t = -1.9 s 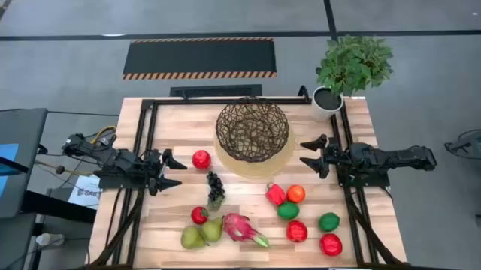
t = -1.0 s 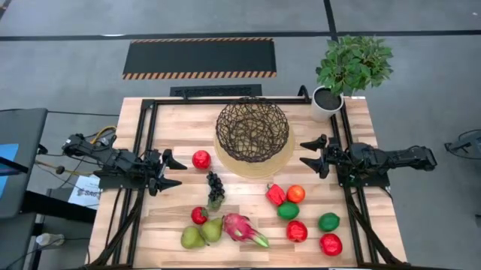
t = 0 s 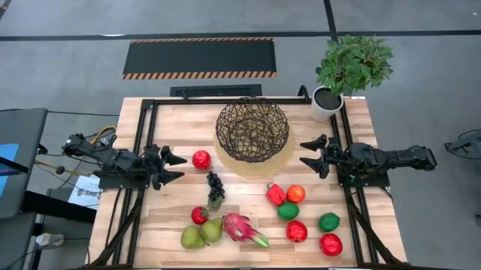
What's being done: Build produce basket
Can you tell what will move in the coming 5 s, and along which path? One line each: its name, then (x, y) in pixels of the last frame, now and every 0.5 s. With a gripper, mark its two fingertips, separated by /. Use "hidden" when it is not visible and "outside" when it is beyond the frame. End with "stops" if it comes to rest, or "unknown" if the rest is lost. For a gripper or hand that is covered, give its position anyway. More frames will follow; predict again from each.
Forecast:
robot's left gripper: (187, 162)/(184, 174) (186, 159)/(185, 162) (182, 148)/(182, 148) (177, 140)/(177, 137) (177, 138)/(168, 134) (166, 130)/(156, 130) (181, 140)/(178, 146) (192, 157)/(187, 165) (195, 161)/(191, 171) stops
robot's right gripper: (299, 158)/(300, 145) (300, 157)/(300, 144) (301, 153)/(299, 148) (301, 152)/(299, 148) (309, 143)/(306, 138) (301, 175)/(310, 164) (277, 197)/(289, 185) (279, 193)/(291, 181) (278, 189)/(293, 178) (272, 196)/(285, 181) (270, 199)/(281, 185)

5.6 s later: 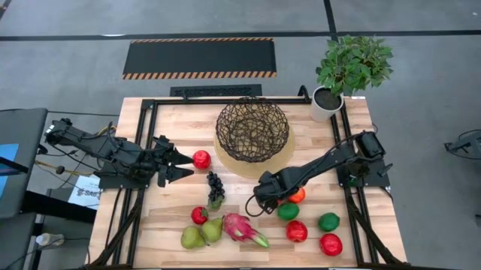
red bell pepper: (276, 195) (267, 184) (266, 143) (266, 122) (262, 128) stops
robot's right gripper: (270, 200)/(280, 188) (267, 197)/(275, 187) (263, 146)/(271, 139) (259, 119)/(269, 113) (256, 132)/(266, 125) (258, 133)/(268, 126) (257, 133)/(271, 122) (242, 164)/(252, 147) (245, 217)/(255, 197) (254, 244)/(262, 224) (252, 240)/(260, 221)

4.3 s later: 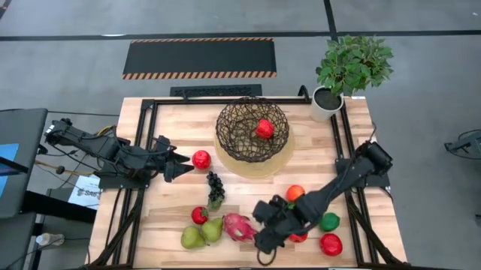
pink dragon fruit: (243, 229) (242, 229) (242, 229) (242, 227) (241, 220) (244, 186) (256, 119) (247, 117) (243, 119) (248, 119) (252, 118)
robot's left gripper: (190, 160)/(194, 167) (188, 160)/(193, 167) (188, 161)/(194, 167) (189, 161)/(194, 168) (189, 161)/(194, 168) (189, 160)/(194, 166) (189, 160)/(194, 165) (188, 159)/(194, 165) (187, 157)/(194, 161) (187, 154)/(194, 157) (187, 154)/(194, 157)
robot's right gripper: (253, 238)/(262, 217) (255, 239)/(263, 220) (251, 239)/(258, 220) (250, 235)/(257, 219) (252, 226)/(253, 226) (256, 200)/(256, 199) (261, 132)/(261, 131) (256, 126)/(257, 125) (253, 120)/(254, 118) (257, 114)/(257, 110) (262, 115)/(262, 104)

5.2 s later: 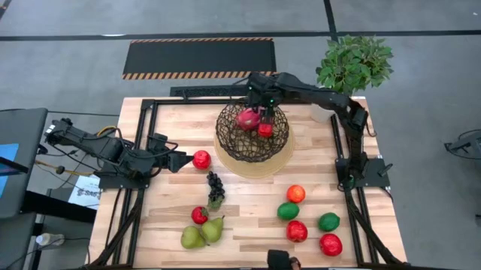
orange: (296, 194) (296, 194) (296, 194) (296, 194) (296, 193) (294, 191) (287, 175) (278, 141) (274, 129) (271, 137) (270, 142)
robot's right gripper: (264, 111)/(266, 99) (284, 141)/(292, 131) (301, 190)/(310, 180) (293, 200)/(304, 185) (290, 199)/(299, 184) (290, 193)/(297, 181) (288, 185)/(295, 173) (273, 132)/(282, 122) (267, 135)/(276, 126) (266, 142)/(274, 133) (265, 142)/(276, 130)

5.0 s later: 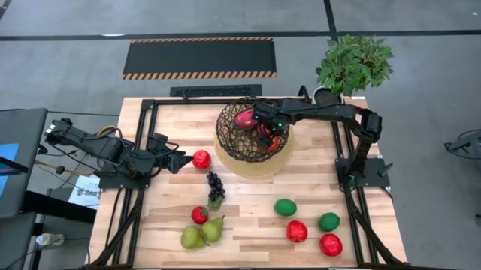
green lime: (286, 207) (286, 207) (286, 207) (286, 207) hidden hidden (270, 143) (257, 141) (253, 144) stops
robot's right gripper: (265, 142)/(276, 130) (266, 152)/(276, 139) (289, 203)/(294, 185) (285, 213)/(288, 195) (286, 213)/(288, 198) (280, 194)/(283, 181) (262, 140)/(270, 129) (249, 146)/(255, 135) (250, 155)/(255, 143) (251, 156)/(256, 142) (255, 158)/(260, 144)

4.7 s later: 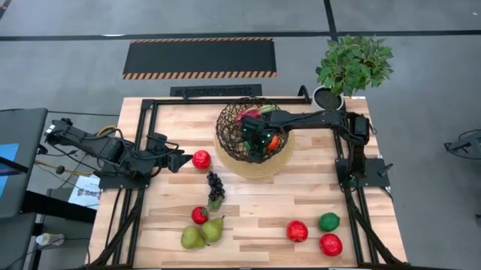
red apple: (297, 231) (297, 231) (297, 231) (297, 231) (297, 231) (297, 231) (287, 215) (262, 170) (244, 133) (240, 135) (237, 136)
robot's right gripper: (252, 156)/(257, 142) (255, 159)/(260, 144) (256, 158)/(260, 142) (281, 196)/(291, 180) (297, 235)/(302, 216) (296, 239)/(299, 220) (289, 227)/(292, 213) (259, 166)/(263, 152) (237, 136)/(241, 123) (236, 140)/(240, 128) (232, 134)/(237, 117)

